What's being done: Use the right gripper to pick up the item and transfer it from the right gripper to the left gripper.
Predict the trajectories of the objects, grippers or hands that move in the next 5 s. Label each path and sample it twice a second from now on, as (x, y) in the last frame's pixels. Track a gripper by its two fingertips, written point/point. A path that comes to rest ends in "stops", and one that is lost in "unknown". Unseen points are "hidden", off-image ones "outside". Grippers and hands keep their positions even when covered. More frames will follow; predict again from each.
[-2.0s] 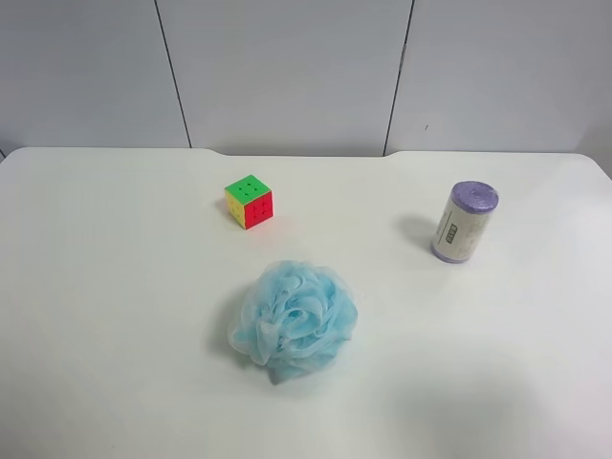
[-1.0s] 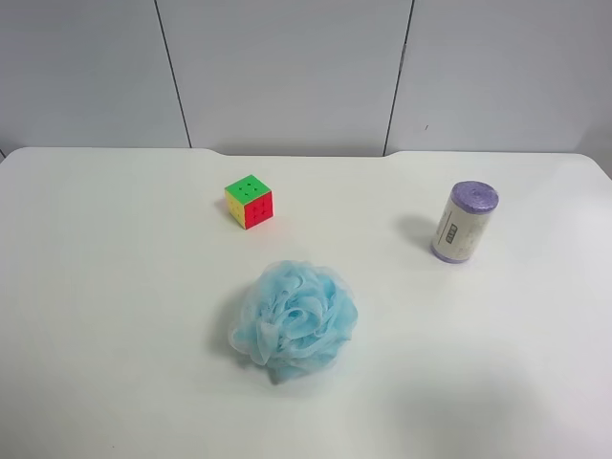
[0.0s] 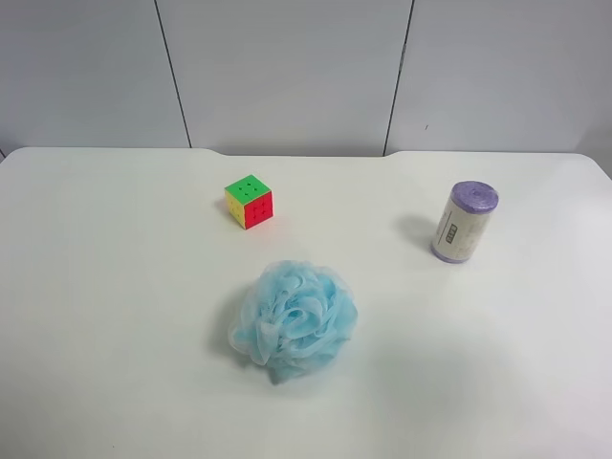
purple bag roll with white label: (465, 222) (465, 222) (465, 222) (465, 222) (465, 222) (465, 222) (465, 222) (464, 217) (455, 192) (447, 168) (426, 154)
right gripper: outside outside (525, 158)/(610, 155) (473, 182)/(551, 178) (451, 200)/(521, 193) (450, 208)/(512, 202) (449, 217)/(502, 211) (446, 219)/(493, 213) (437, 195)/(489, 187) (427, 171)/(485, 161) (406, 156)/(467, 145)

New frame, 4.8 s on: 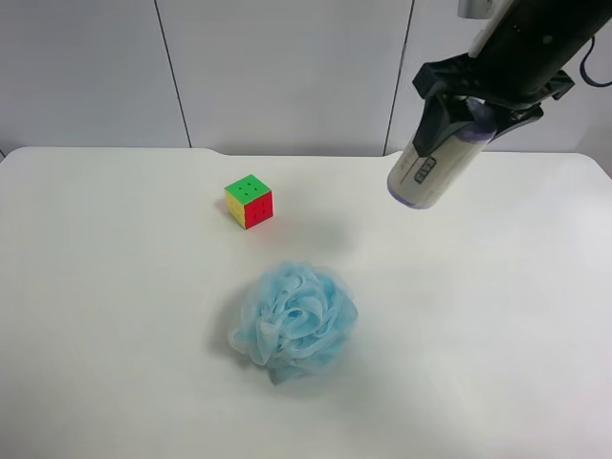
purple bag roll with white label: (442, 153) (401, 155) (360, 156) (322, 156) (294, 147) (277, 139) (267, 133) (260, 131) (259, 138) (259, 146) (258, 149)
left gripper: outside outside outside (66, 200)/(98, 314) (141, 159)/(180, 264) (188, 136)/(233, 235) (217, 124)/(265, 221) (236, 119)/(285, 210) (237, 125)/(283, 208) (238, 130)/(280, 205) (239, 133)/(279, 204)
right gripper: (421, 157)/(482, 145) (383, 155)/(445, 144) (345, 153)/(408, 142) (309, 148)/(374, 140) (282, 135)/(351, 135) (263, 123)/(336, 130) (251, 111)/(325, 126) (244, 106)/(319, 126) (246, 113)/(322, 135) (248, 120)/(325, 143) (306, 130)/(370, 171)

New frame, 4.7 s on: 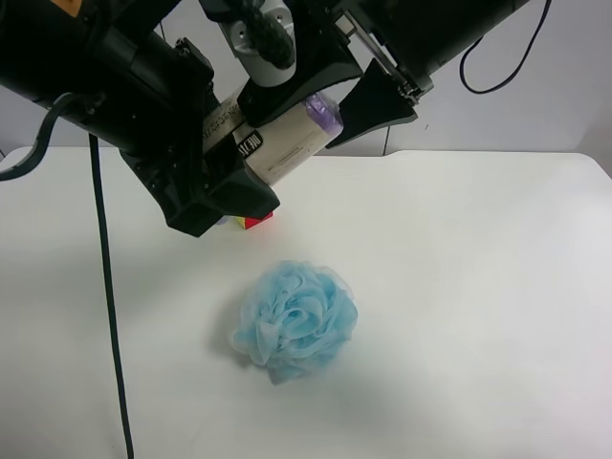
purple bag roll with white label: (258, 149) (259, 149) (259, 148) (259, 147) (259, 147) (259, 147) (259, 147) (259, 147) (212, 128) (119, 136) (96, 190)
left gripper: (239, 133)/(279, 204) (239, 133)/(279, 204) (239, 133)/(279, 204) (239, 133)/(279, 204) (239, 133)/(279, 204) (239, 134)/(279, 205) (239, 134)/(279, 205) (239, 134)/(280, 205) (191, 135)/(243, 181) (92, 160)/(154, 182) (69, 205)/(124, 226)
right gripper: (249, 123)/(326, 147) (351, 134)/(404, 190) (454, 145)/(483, 233) (556, 156)/(561, 276) outside outside outside outside outside outside outside

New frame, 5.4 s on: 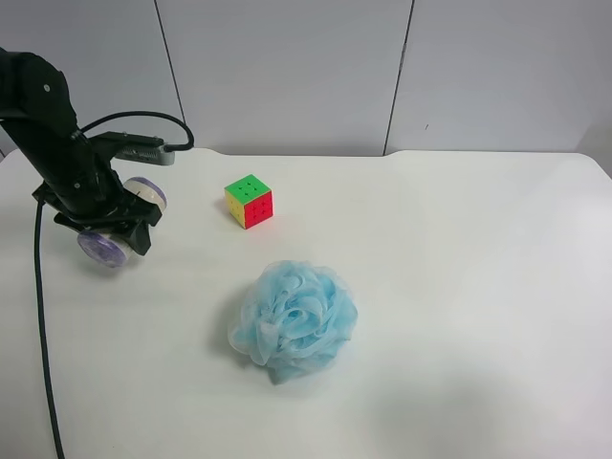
purple bag roll with white label: (122, 222) (128, 233) (133, 245) (135, 250) stops
left gripper: (96, 236)/(144, 254) (98, 244)/(154, 260) (100, 252)/(163, 266) (79, 240)/(146, 257) (22, 203)/(96, 223) outside outside outside outside outside outside

